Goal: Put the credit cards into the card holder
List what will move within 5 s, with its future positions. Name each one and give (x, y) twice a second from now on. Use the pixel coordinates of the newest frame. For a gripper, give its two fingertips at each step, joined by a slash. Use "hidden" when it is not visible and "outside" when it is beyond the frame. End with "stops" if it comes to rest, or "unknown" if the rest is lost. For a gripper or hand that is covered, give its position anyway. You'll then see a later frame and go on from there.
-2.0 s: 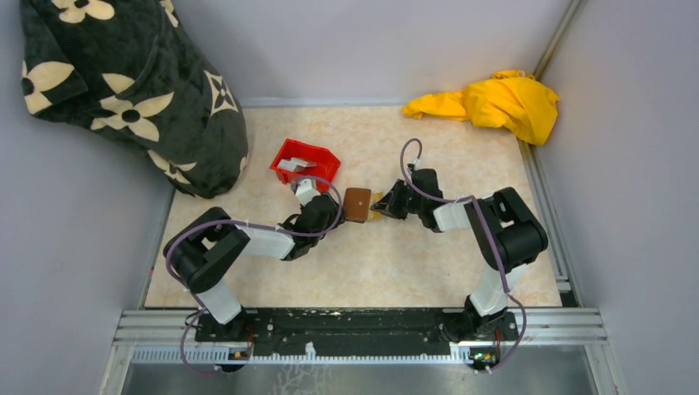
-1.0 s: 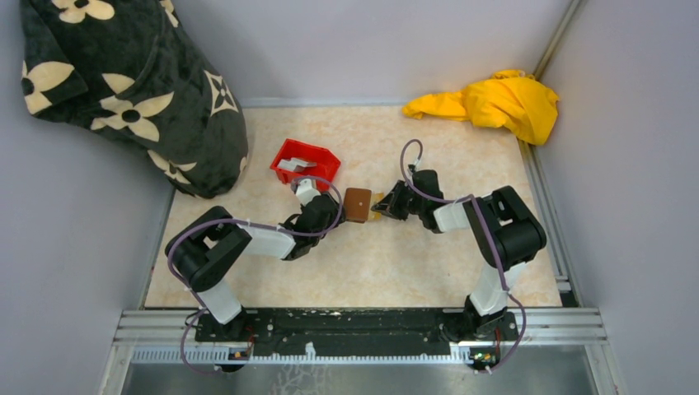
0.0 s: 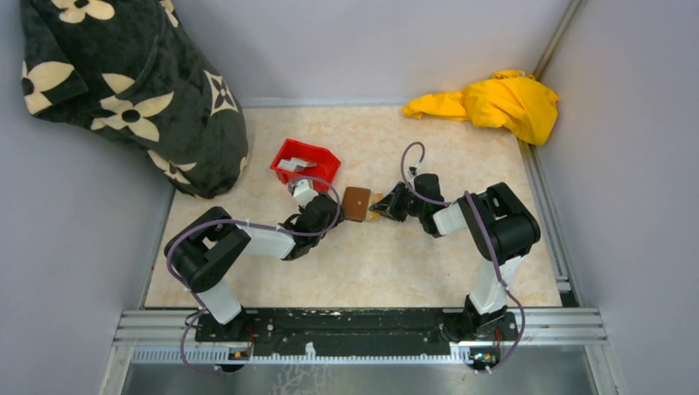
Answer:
gold credit card: (372, 206) (371, 205) (371, 206) (370, 206) (372, 204) (372, 204) (370, 201) stops
robot's left gripper: (330, 213)/(341, 208) (330, 213)/(336, 209) (330, 206)/(336, 203) (335, 205)/(338, 203) (342, 206)/(343, 206) (346, 207)/(347, 207) (349, 208)/(350, 207) (355, 211)/(356, 211) (356, 212)/(357, 212) (356, 215)/(358, 215) (347, 228)/(349, 227)
robot's right gripper: (371, 207)/(371, 207) (370, 205)/(370, 205) (370, 207)/(370, 207) (369, 207)/(369, 207) (369, 205)/(369, 205) (370, 206)/(370, 206) (368, 205)/(368, 205) stops

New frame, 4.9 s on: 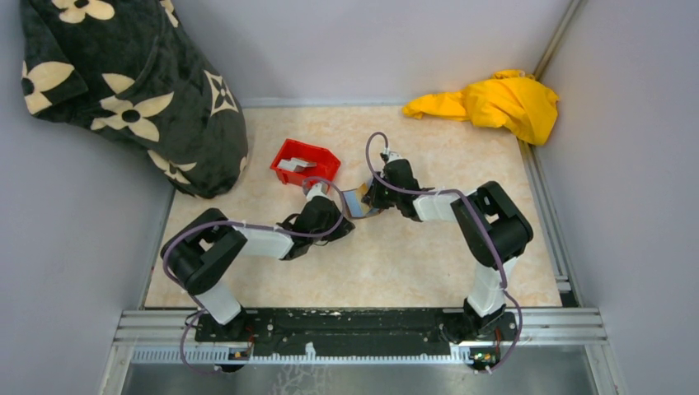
robot's left gripper: (351, 226)/(353, 226) (341, 227)/(344, 226) (356, 202)/(359, 201) (353, 210)/(356, 209) (353, 209)/(356, 208) (354, 209)/(357, 208) (354, 209)/(357, 208) (354, 209)/(357, 208) (354, 209)/(357, 208) (353, 209)/(355, 208) (345, 209)/(348, 208)

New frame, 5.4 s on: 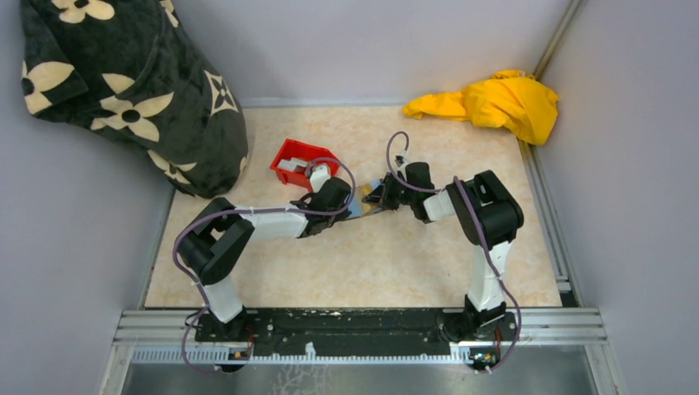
robot's right gripper: (364, 201)/(364, 201) (363, 201)/(363, 201) (361, 201)/(361, 201) (356, 200)/(356, 200) (351, 198)/(357, 200) (353, 198)/(362, 200) (356, 197)/(366, 199) (356, 196)/(365, 197) (355, 194)/(359, 195) (350, 193)/(361, 195) (357, 198)/(369, 199)

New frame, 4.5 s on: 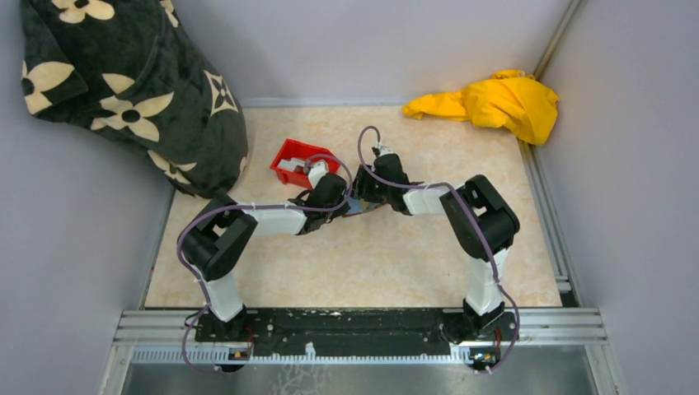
gold credit card: (368, 196) (371, 201) (375, 203) (375, 204) (375, 204) (375, 204) (374, 206) (374, 207) stops
robot's right gripper: (350, 193)/(361, 195) (357, 198)/(369, 199) (368, 199)/(379, 200) (380, 201)/(386, 202) (382, 202)/(386, 203) (379, 203)/(383, 204) (378, 204)/(381, 205) (378, 206)/(382, 207) (377, 208)/(377, 208) (382, 212)/(382, 212) (384, 211)/(384, 211)

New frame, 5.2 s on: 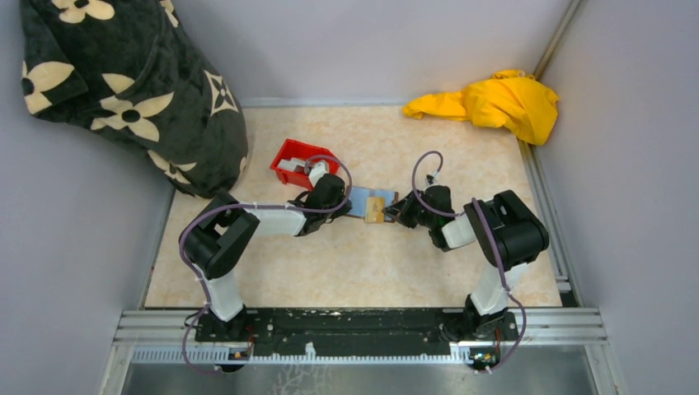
gold credit card: (376, 210) (373, 202) (370, 202) (366, 202) (360, 203) (356, 205) (357, 206) (357, 206) (357, 206) (359, 207) (363, 209)
robot's left gripper: (347, 206)/(349, 205) (348, 207)/(349, 206) (348, 207)/(350, 206) (348, 206)/(350, 206) (346, 210)/(349, 208) (334, 218)/(338, 217) (328, 218)/(333, 216) (336, 210)/(340, 209) (337, 209)/(341, 207) (336, 209)/(341, 207) (326, 214)/(331, 212)
robot's right gripper: (385, 209)/(385, 209) (381, 200)/(381, 200) (376, 203)/(376, 203) (374, 203)/(374, 203) (368, 202)/(368, 202) (363, 202)/(366, 203) (364, 202)/(369, 203) (361, 202)/(366, 203) (359, 204)/(364, 204) (360, 204)/(372, 204) (358, 195)/(371, 194)

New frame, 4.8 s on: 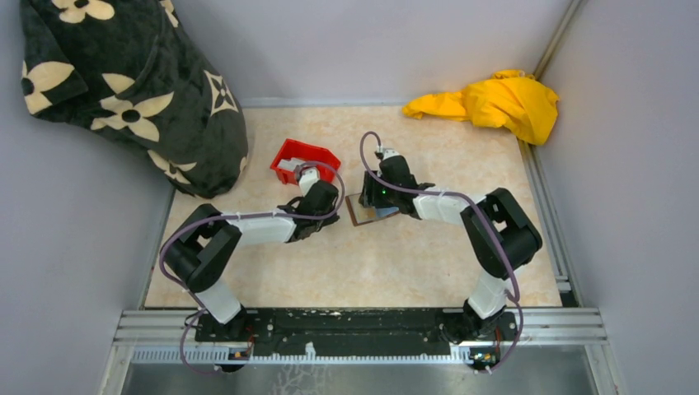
robot's left gripper: (329, 213)/(334, 211) (313, 197)/(319, 194) (273, 197)/(281, 190) (273, 199)/(278, 192) (276, 200)/(281, 193) (278, 195)/(283, 188) (279, 189)/(284, 182) (280, 185)/(285, 178) stops
robot's right gripper: (360, 200)/(373, 199) (347, 167)/(360, 165) (310, 143)/(323, 137) (297, 157)/(308, 150) (292, 161)/(303, 153) (293, 165)/(303, 158) (292, 167)/(302, 161) (298, 170)/(306, 165) (297, 169)/(308, 163) stops

